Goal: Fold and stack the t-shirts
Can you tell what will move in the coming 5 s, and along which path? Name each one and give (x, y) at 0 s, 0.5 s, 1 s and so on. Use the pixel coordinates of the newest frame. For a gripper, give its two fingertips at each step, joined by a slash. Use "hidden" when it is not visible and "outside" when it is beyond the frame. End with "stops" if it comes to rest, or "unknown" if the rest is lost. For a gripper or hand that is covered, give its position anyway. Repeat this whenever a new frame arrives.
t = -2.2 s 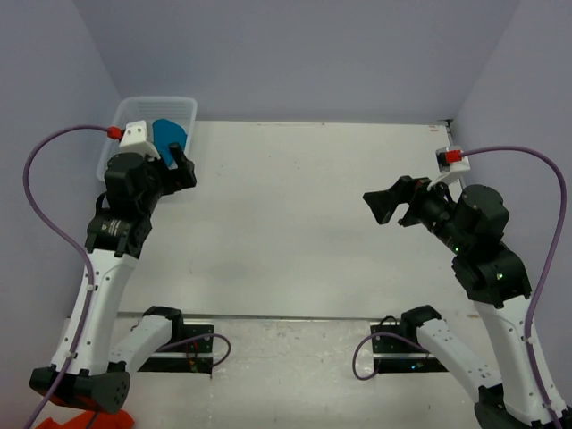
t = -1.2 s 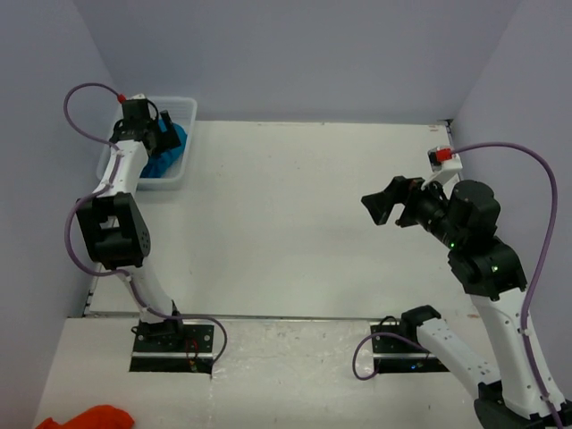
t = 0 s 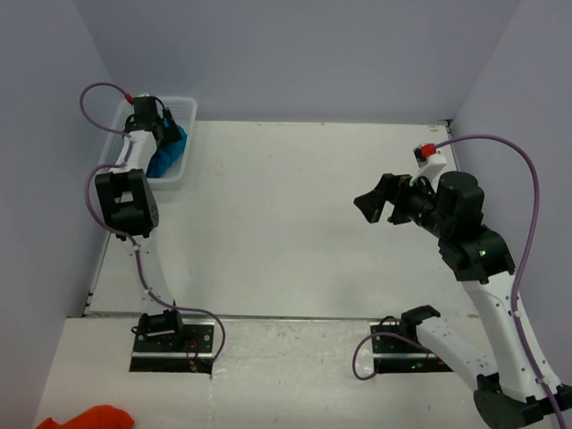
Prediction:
teal t-shirt: (161, 150) (160, 149) (161, 79) (190, 119) (223, 183) (231, 214) (231, 217) (231, 217) (231, 217) (245, 193) (282, 157)
robot's left gripper: (151, 150)/(174, 139) (166, 147)/(166, 147) (144, 61)/(144, 61) (149, 51)/(149, 51) (209, 129)/(221, 128) (218, 176)/(246, 173) (216, 207)/(247, 205) (214, 202)/(244, 199) (211, 199)/(242, 196) (208, 198)/(240, 195) (210, 211)/(241, 209)
robot's right gripper: (356, 198)/(384, 194) (353, 199)/(381, 197) (349, 201)/(377, 199) (362, 192)/(393, 193) (364, 187)/(395, 190) (331, 201)/(360, 200) (275, 245)/(293, 241) (259, 256)/(273, 252) (258, 256)/(269, 253) (266, 250)/(266, 250) (308, 80)/(308, 80)

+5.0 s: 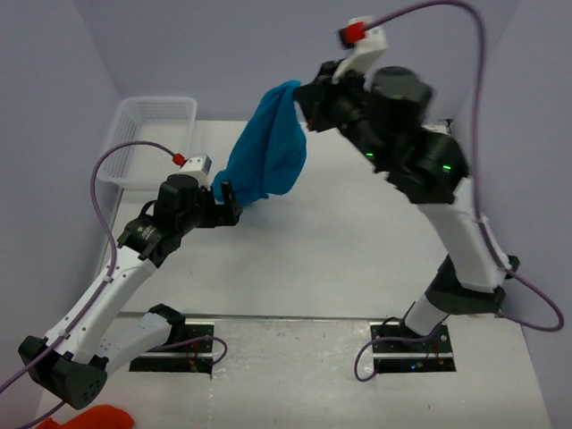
teal t-shirt: (268, 153) (351, 201) (288, 232) (291, 196) (290, 197) (290, 198) (290, 199) (290, 199) (283, 189) (282, 180) (287, 186)
robot's left gripper: (210, 210)/(241, 208) (225, 210)/(253, 210) (222, 208)/(251, 208) (227, 226)/(255, 227) (223, 242)/(246, 239) (224, 241)/(246, 239) (237, 234)/(244, 233) (240, 234)/(240, 234) (215, 176)/(215, 176) (170, 166)/(170, 166) (136, 176)/(136, 176)
robot's right gripper: (295, 89)/(295, 89) (292, 118)/(292, 118) (293, 116)/(293, 116) (324, 114)/(324, 114) (323, 116)/(323, 116) (324, 115)/(324, 115) (322, 119)/(322, 119) (323, 119)/(323, 119) (371, 111)/(371, 111) (422, 110)/(422, 110) (457, 146)/(457, 146)

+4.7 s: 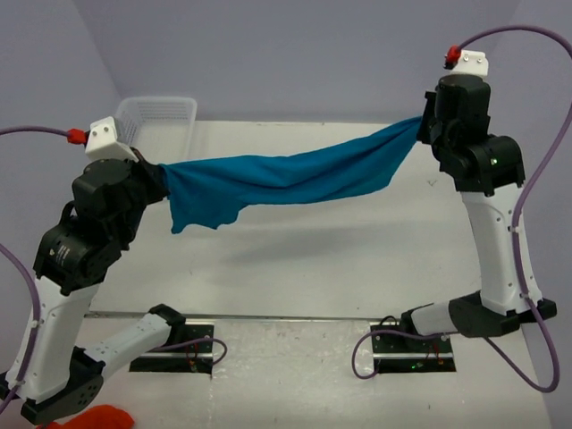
teal t-shirt: (282, 177) (290, 190) (297, 202) (302, 207) stops
robot's left gripper: (160, 167)/(160, 167) (143, 183)/(143, 183) (208, 202)/(208, 202) (202, 198)/(202, 198) (186, 184)/(216, 177) (206, 229)/(231, 222) (209, 258)/(229, 251) (214, 255)/(231, 250) (217, 248)/(230, 244) (219, 247)/(231, 245) (222, 247)/(223, 247)
robot's right gripper: (433, 119)/(433, 119) (457, 157)/(457, 157) (402, 165)/(402, 165) (394, 138)/(394, 138) (375, 126)/(404, 127) (396, 149)/(429, 156) (390, 162)/(421, 168) (381, 167)/(410, 173) (383, 166)/(413, 172) stops

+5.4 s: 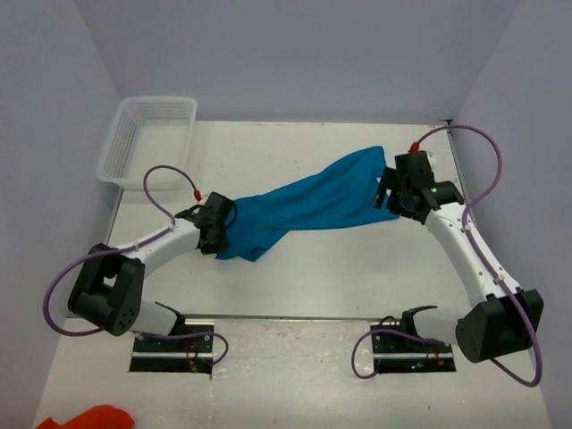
teal t-shirt: (304, 206) (304, 205) (304, 205) (304, 205) (303, 204) (296, 203) (280, 198) (279, 199) (292, 197) (313, 155) (313, 127)
robot's left gripper: (219, 250)/(219, 250) (216, 234)/(216, 234) (216, 232)/(216, 232) (217, 229)/(217, 229) (217, 228)/(217, 228) (213, 206)/(213, 206) (180, 142)/(180, 142) (133, 106)/(133, 106) (185, 44)/(185, 44) (218, 38)/(218, 38) (126, 32)/(126, 32)
robot's right gripper: (380, 203)/(409, 213) (394, 220)/(409, 227) (385, 214)/(401, 222) (388, 213)/(401, 219) (394, 217)/(394, 217) (381, 194)/(381, 194) (428, 136)/(428, 136) (469, 143)/(469, 143) (461, 101)/(461, 101) (446, 79)/(446, 79) (523, 110)/(523, 110)

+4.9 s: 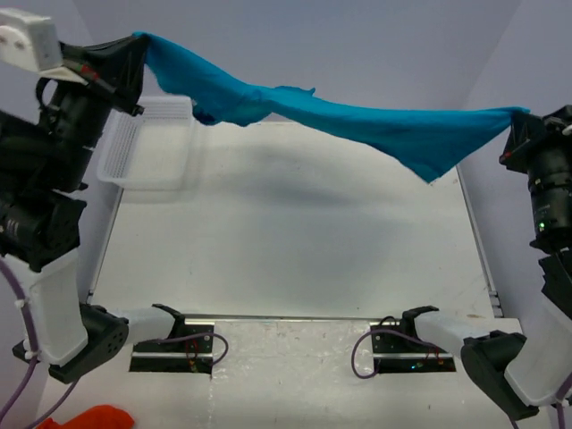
teal t-shirt: (316, 116) (293, 189) (302, 200) (308, 189) (312, 182) (312, 185) (311, 169) (301, 155) (289, 222) (319, 251) (324, 219)
robot's left gripper: (146, 31)/(146, 31) (154, 28)/(154, 28) (231, 75)/(231, 75) (246, 114)/(246, 114) (244, 116)/(244, 116) (243, 145)/(243, 145) (247, 115)/(247, 115) (142, 90)/(142, 90) (201, 51)/(201, 51) (247, 173)/(247, 173) (252, 134)/(252, 134)
robot's right gripper: (517, 105)/(517, 105) (496, 100)/(496, 100) (422, 112)/(422, 112) (405, 123)/(405, 123) (401, 123)/(401, 123) (399, 137)/(399, 137) (408, 125)/(408, 125) (519, 125)/(519, 125) (480, 121)/(480, 121) (401, 173)/(401, 173) (408, 132)/(408, 132)

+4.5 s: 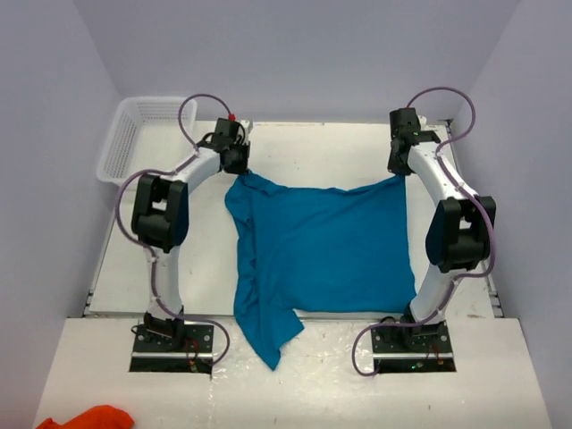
teal t-shirt: (318, 254) (324, 222) (327, 201) (326, 164) (326, 133) (328, 190) (328, 164) (329, 155) (318, 109) (309, 198) (311, 231)
robot's left gripper: (248, 171)/(248, 171) (252, 137)/(252, 137) (255, 124)/(255, 124) (237, 45)/(237, 45) (124, 21)/(124, 21) (237, 80)/(237, 80) (244, 118)/(244, 118) (259, 119)/(259, 119) (203, 29)/(203, 29) (179, 45)/(179, 45) (245, 157)/(245, 157)
robot's right gripper: (402, 172)/(402, 172) (406, 134)/(406, 134) (409, 133)/(409, 133) (441, 85)/(441, 85) (535, 108)/(535, 108) (447, 110)/(447, 110) (430, 127)/(430, 127) (423, 131)/(423, 131) (471, 81)/(471, 81) (510, 129)/(510, 129) (412, 171)/(412, 171)

